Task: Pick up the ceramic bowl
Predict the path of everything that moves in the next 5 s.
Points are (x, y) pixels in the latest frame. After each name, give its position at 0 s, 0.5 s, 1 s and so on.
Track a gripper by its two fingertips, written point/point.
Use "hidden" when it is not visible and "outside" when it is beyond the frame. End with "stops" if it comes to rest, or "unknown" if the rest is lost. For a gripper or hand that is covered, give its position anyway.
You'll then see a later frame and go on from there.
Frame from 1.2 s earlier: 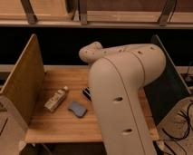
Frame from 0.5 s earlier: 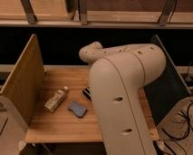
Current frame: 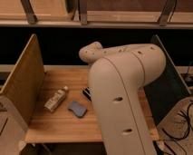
brown ceramic bowl: hidden hidden hidden hidden (104, 84) hidden hidden hidden (104, 84) (105, 81) (105, 78)
robot's right gripper: (98, 95)/(118, 91) (98, 95)/(118, 91) (98, 92)/(117, 88) (92, 79)/(110, 73) (90, 76)/(108, 71) (97, 82)/(114, 77) (96, 87)/(112, 84) (92, 89)/(108, 85) (94, 90)/(105, 88) (98, 86)/(100, 85) (96, 81)/(96, 81)

